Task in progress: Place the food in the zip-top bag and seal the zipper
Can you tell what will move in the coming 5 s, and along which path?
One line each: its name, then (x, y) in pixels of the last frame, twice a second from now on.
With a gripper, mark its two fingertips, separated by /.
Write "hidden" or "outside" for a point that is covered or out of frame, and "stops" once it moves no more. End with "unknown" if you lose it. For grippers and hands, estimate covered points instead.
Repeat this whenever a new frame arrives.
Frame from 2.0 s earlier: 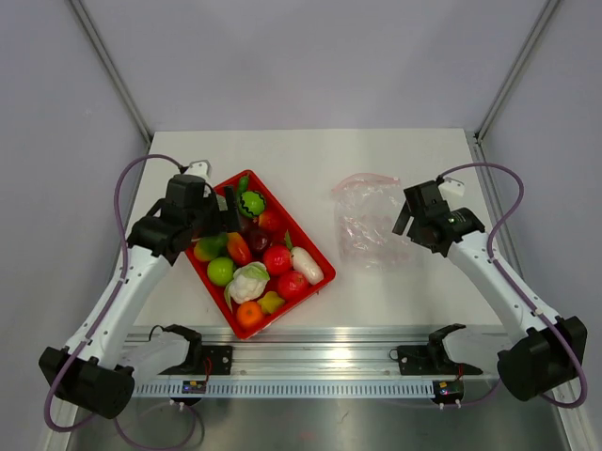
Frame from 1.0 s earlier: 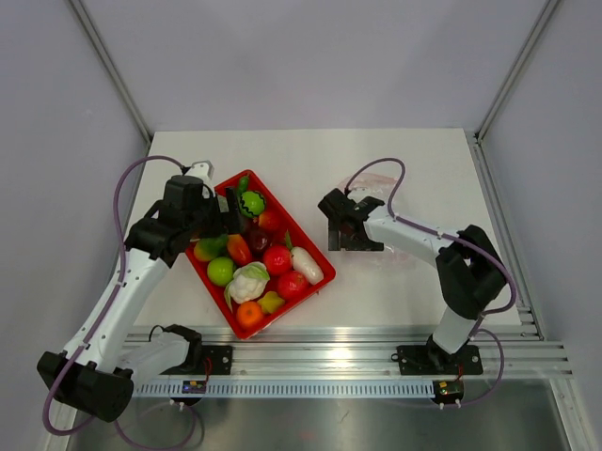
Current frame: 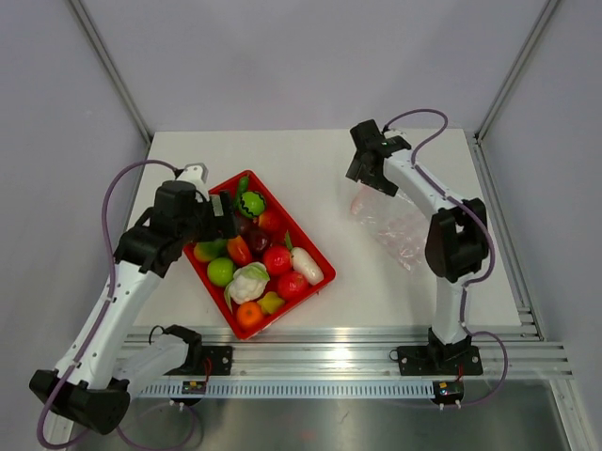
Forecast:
clear zip-top bag: (393, 222) (393, 223) (392, 230) (371, 235) (368, 239) (377, 248) (373, 250) (371, 255) (367, 261) (364, 261) (364, 249)
robot's left gripper: (204, 225)/(239, 222) (199, 227)/(234, 225) (220, 220)/(250, 219) (284, 212)/(306, 209) (310, 222)/(324, 219) (324, 232)/(324, 232) (325, 235)/(335, 233) (331, 236)/(331, 236) (329, 237)/(329, 237) (326, 235)/(326, 235) (324, 232)/(324, 232)
robot's right gripper: (360, 181)/(387, 192) (372, 193)/(374, 194) (373, 187)/(373, 187) (347, 210)/(347, 210) (344, 217)/(344, 217) (352, 224)/(352, 224) (352, 225)/(352, 225) (352, 231)/(361, 232) (344, 233)/(354, 233) (335, 242)/(348, 242) (358, 236)/(358, 236)

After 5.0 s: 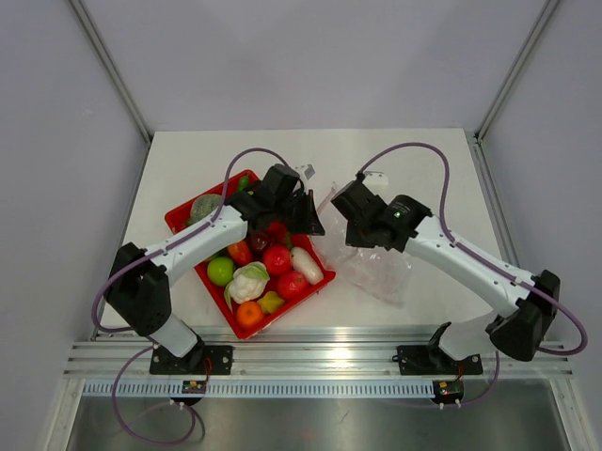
clear zip-top bag: (363, 250) (372, 242) (371, 241) (373, 241) (373, 242) (372, 243) (368, 246) (364, 248) (361, 249) (359, 252) (358, 260)
white cauliflower: (246, 284) (246, 284) (246, 284) (246, 284) (246, 284) (246, 284) (253, 266) (264, 234) (296, 209) (314, 212) (317, 214)
green apple: (221, 271) (221, 271) (221, 271) (221, 271) (221, 271) (221, 271) (225, 277) (232, 286) stops
green-orange mango: (211, 246) (211, 246) (211, 246) hidden hidden hidden hidden (217, 264) stops
orange carrot: (239, 249) (239, 249) (239, 249) (239, 249) hidden hidden hidden (246, 261) stops
robot's left gripper: (324, 232)/(324, 232) (328, 228)/(328, 228) (307, 218)/(333, 223) (249, 241)/(282, 248) (236, 264)/(269, 270) (241, 270)/(267, 275) (248, 264)/(252, 265) (247, 239)/(252, 240) (291, 201)/(296, 200) (304, 207)/(308, 205) (307, 209)/(310, 206)
robot's right gripper: (356, 238)/(356, 238) (372, 228)/(372, 228) (372, 232)/(372, 232) (371, 232)/(371, 232) (367, 235)/(367, 235) (367, 237)/(367, 237) (359, 239)/(359, 239) (351, 238)/(351, 238) (343, 239)/(343, 239) (337, 239)/(337, 239) (332, 238)/(332, 238)

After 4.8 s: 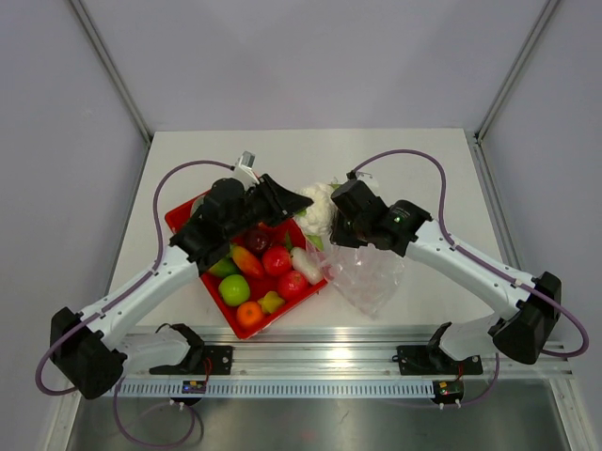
clear zip-top bag: (358, 256) (357, 267) (364, 272) (370, 273) (373, 274) (369, 273) (365, 267) (361, 255) (369, 250) stops
white cauliflower: (318, 210) (316, 220) (319, 226) (317, 229) (316, 233) (317, 242) (315, 247) (314, 257) (320, 254) (327, 254) (328, 252)
robot's left gripper: (307, 204)/(310, 201) (306, 212)/(310, 209) (310, 219)/(315, 216) (308, 220)/(313, 218) (310, 228)/(315, 226) (312, 235)/(317, 235) (309, 239)/(314, 238) (315, 243)/(319, 243) (320, 243)/(324, 243) (326, 241)/(328, 240) (321, 233)/(322, 230)
robot's right gripper: (333, 238)/(333, 238) (328, 239)/(328, 239) (326, 231)/(326, 231) (328, 230)/(328, 230) (330, 230)/(330, 230) (335, 238)/(335, 238) (324, 239)/(324, 239) (314, 231)/(314, 231) (308, 232)/(308, 232) (322, 230)/(322, 230) (326, 225)/(326, 225)

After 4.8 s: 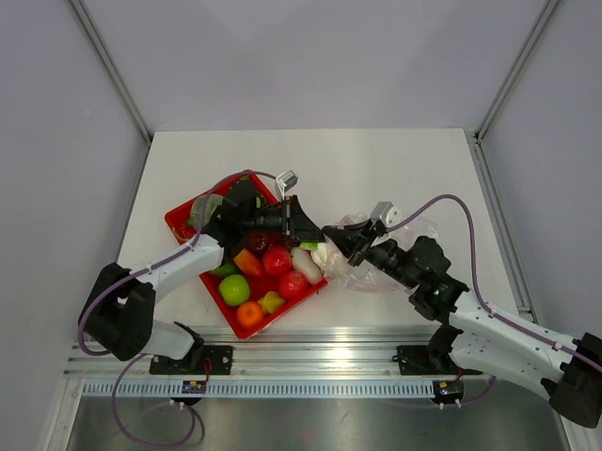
clear zip-top bag: (375, 253) (369, 249) (362, 244) (355, 239) (354, 234) (351, 243) (345, 239) (329, 226) (333, 233) stops
white cauliflower: (330, 253) (325, 250) (320, 248) (315, 241) (309, 233) (311, 233) (317, 231) (317, 223) stops
robot's left gripper: (327, 240)/(328, 238) (318, 227)/(319, 223) (315, 235)/(316, 232) (314, 233)/(316, 230) (304, 223)/(304, 219) (306, 227)/(306, 224) (308, 231)/(310, 228) (311, 216)/(314, 213) (305, 222)/(309, 219) stops
robot's right gripper: (324, 227)/(324, 227) (323, 222)/(323, 222) (307, 216)/(307, 216) (295, 211)/(295, 211) (295, 216)/(302, 207) (309, 226)/(329, 212) (343, 240)/(371, 232) (345, 247)/(373, 245) (330, 231)/(353, 231) (322, 243)/(339, 246) (326, 245)/(326, 245)

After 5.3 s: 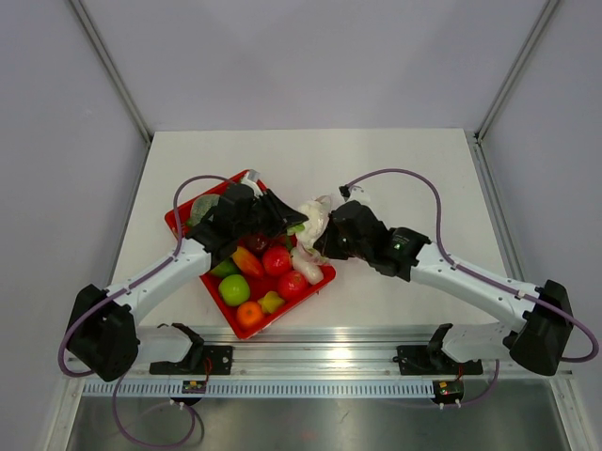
clear zip-top bag: (328, 237) (338, 248) (346, 265) (343, 268) (330, 259) (324, 261) (323, 271) (322, 269) (325, 271) (324, 267) (355, 234)
white cauliflower: (313, 224) (313, 234) (317, 250) (310, 248) (306, 243) (304, 245) (307, 251) (306, 250) (308, 254) (324, 248) (358, 261)
robot's left gripper: (302, 221)/(306, 218) (302, 224)/(306, 220) (314, 242)/(323, 235) (309, 243)/(329, 231) (302, 228)/(325, 222) (287, 217)/(311, 215) (264, 218)/(282, 211) (275, 236)/(290, 223) (290, 238)/(294, 236) (300, 231)/(300, 231) (328, 188)/(328, 188)
robot's right gripper: (316, 245)/(316, 245) (305, 240)/(305, 240) (312, 238)/(312, 238) (306, 239)/(306, 239) (299, 232)/(299, 232) (297, 227)/(297, 227) (303, 223)/(303, 223) (305, 223)/(305, 223) (303, 224)/(303, 224) (323, 226)/(323, 226) (376, 222)/(376, 222)

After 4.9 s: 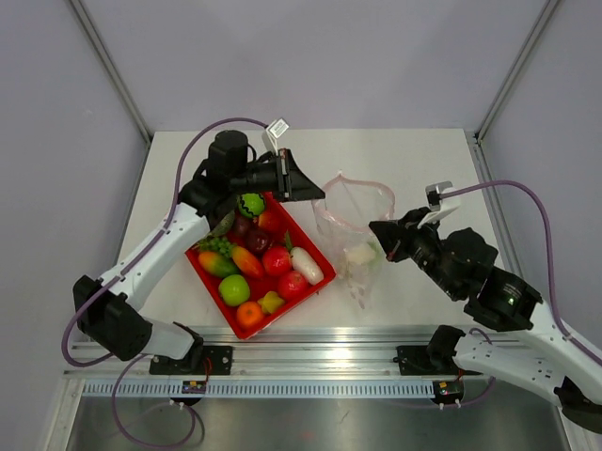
white cauliflower: (358, 260) (355, 262) (354, 263) (355, 264) (355, 262) (365, 258) (381, 254) stops
robot's left gripper: (325, 194)/(325, 194) (343, 201)/(343, 201) (341, 214)/(341, 214) (333, 219)/(333, 219) (330, 225)/(330, 225) (345, 193)/(345, 193) (299, 202)/(314, 202) (282, 232)/(299, 230) (267, 230)/(289, 228) (247, 271)/(270, 269) (247, 292)/(268, 286)
robot's right gripper: (372, 222)/(372, 222) (357, 241)/(384, 234) (388, 222)/(414, 224) (375, 212)/(410, 214) (383, 223)/(383, 223) (393, 186)/(393, 186) (352, 217)/(352, 217) (338, 208)/(338, 208) (338, 219)/(338, 219) stops

